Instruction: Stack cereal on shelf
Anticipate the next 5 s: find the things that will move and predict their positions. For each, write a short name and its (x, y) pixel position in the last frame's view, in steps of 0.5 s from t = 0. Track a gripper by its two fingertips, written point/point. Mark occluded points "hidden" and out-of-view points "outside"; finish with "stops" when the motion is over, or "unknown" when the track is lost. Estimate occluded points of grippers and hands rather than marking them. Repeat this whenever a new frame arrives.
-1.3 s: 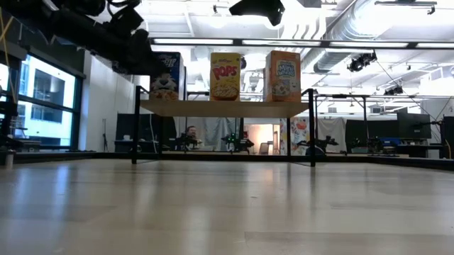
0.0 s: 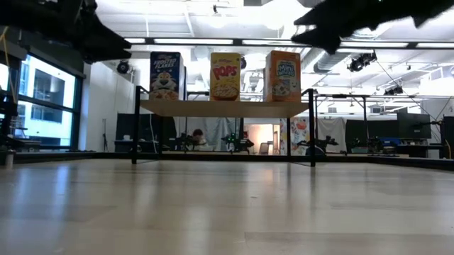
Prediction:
robot's left gripper: (133, 55)/(133, 46) (129, 61)/(129, 52) (129, 60)/(129, 52) (129, 60)/(129, 52) (129, 60)/(129, 52) (129, 60)/(129, 52) (125, 63)/(124, 55) (117, 67)/(114, 59) (118, 69)/(113, 61) (122, 78)/(117, 73) (122, 78)/(118, 73)
robot's right gripper: (289, 29)/(287, 44) (301, 54)/(302, 66) (280, 70)/(284, 80) (272, 84)/(279, 93) (266, 83)/(275, 91) (265, 78)/(272, 86) (279, 65)/(283, 73) (302, 63)/(305, 74) (317, 74)/(318, 86) (318, 72)/(322, 82) (332, 43)/(335, 55)

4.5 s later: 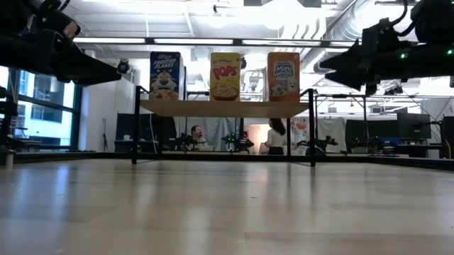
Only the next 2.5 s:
robot's right gripper: (318, 72)/(322, 82) (332, 43)/(335, 55) (335, 67)/(335, 79) (339, 99)/(340, 109) stops

